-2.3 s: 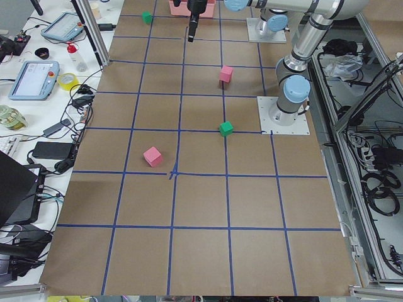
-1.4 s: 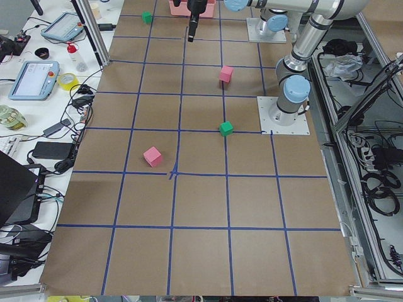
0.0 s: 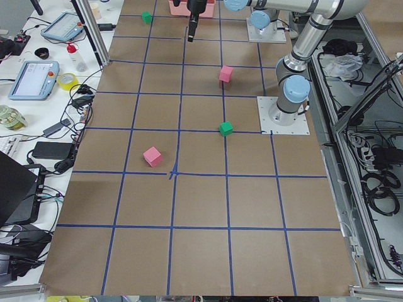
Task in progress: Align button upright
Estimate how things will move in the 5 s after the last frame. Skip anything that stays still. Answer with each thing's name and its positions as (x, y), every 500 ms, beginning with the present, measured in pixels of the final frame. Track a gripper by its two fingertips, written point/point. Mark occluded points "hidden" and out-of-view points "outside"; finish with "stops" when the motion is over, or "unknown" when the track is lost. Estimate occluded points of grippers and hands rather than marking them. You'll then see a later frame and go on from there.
robot's right gripper: outside outside (190, 1)/outside (190, 1)/outside (191, 2)/outside (190, 2)/outside (190, 2)/outside (190, 2)/outside (192, 5)/outside stops

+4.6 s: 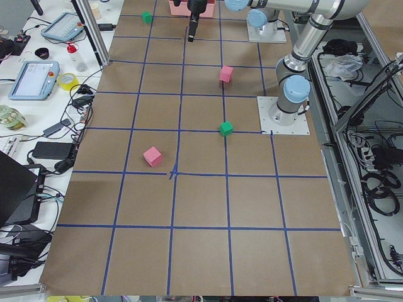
yellow-capped push button: hidden hidden hidden hidden hidden hidden hidden hidden hidden (179, 34) (178, 47)
robot's right gripper: (193, 6)/(194, 0) (193, 7)/(195, 1) (194, 8)/(196, 2) (195, 8)/(196, 4) (195, 7)/(195, 4) outside outside outside (178, 12)/(178, 9) (176, 35)/(177, 32) (174, 49)/(176, 46)

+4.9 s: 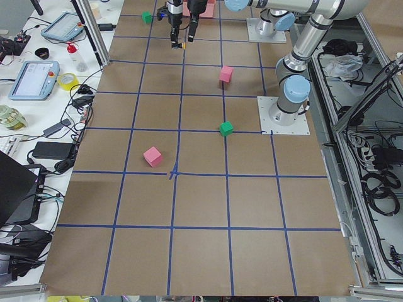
yellow-capped push button: (178, 45) (179, 56) (180, 59) (181, 63) (182, 64) stops
robot's right gripper: (175, 47)/(176, 44) (175, 57)/(176, 54) (176, 62)/(178, 59) (177, 65)/(179, 62) (177, 66)/(179, 62) (178, 66)/(180, 63) (178, 67)/(180, 63) (180, 67)/(181, 63) (179, 65)/(182, 59) (177, 50)/(179, 42) (181, 19)/(182, 11)

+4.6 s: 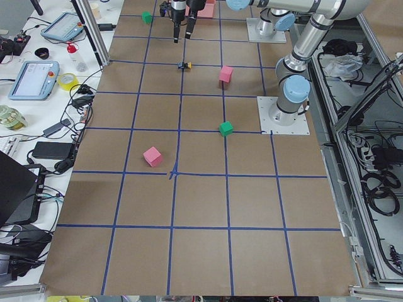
yellow-capped push button: (184, 65) (184, 65) (184, 65) (184, 65) (184, 65) (184, 65) (184, 65) (183, 64) (181, 61) (181, 59) (183, 57)
robot's left gripper: (187, 39)/(189, 27) (186, 45)/(188, 33) (183, 56)/(184, 44) (183, 64)/(185, 52) (183, 67)/(185, 56) (185, 68)/(187, 57) (186, 70)/(188, 59) (186, 72)/(188, 62) (185, 69)/(186, 65) (177, 61)/(178, 57) (178, 57)/(177, 52)
robot's right gripper: (177, 42)/(178, 34) (184, 11)/(185, 2) outside outside outside stops

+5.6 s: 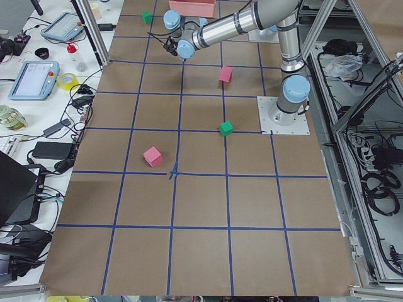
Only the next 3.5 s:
robot's left gripper: (188, 55)/(184, 52) (186, 56)/(181, 54) (186, 57)/(181, 54) (187, 57)/(177, 51) (185, 50)/(172, 41) (195, 38)/(186, 25) (202, 36)/(201, 23) (196, 36)/(197, 24)

